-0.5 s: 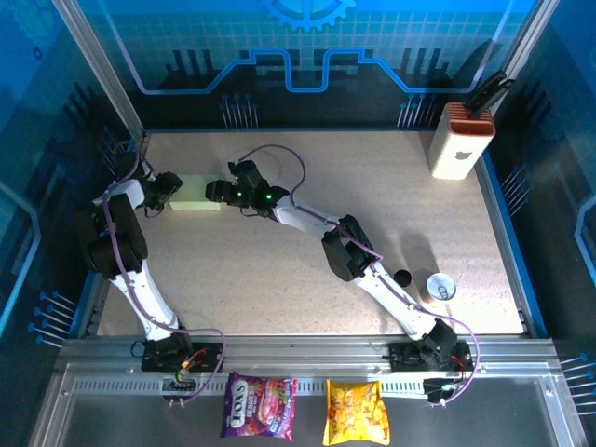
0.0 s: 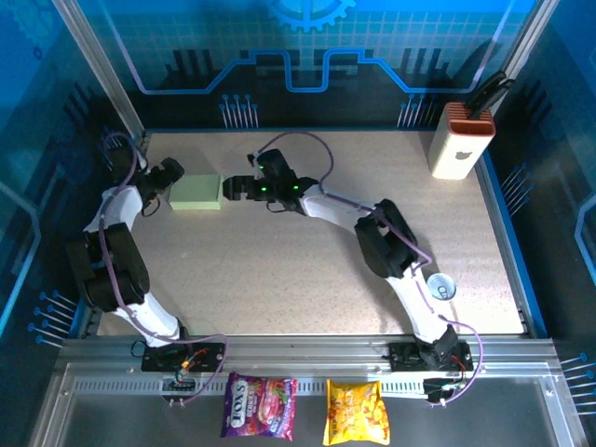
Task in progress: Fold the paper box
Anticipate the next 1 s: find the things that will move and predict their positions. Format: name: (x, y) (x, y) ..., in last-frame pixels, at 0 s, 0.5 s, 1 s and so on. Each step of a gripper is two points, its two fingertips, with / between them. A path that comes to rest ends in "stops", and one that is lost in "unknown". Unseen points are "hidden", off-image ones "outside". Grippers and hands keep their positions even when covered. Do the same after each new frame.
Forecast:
robot's left gripper: (155, 192)/(178, 172) (188, 213)/(218, 206) (197, 208)/(227, 208)
robot's right gripper: (226, 190)/(251, 189) (299, 198)/(327, 188) (371, 225)/(401, 214)

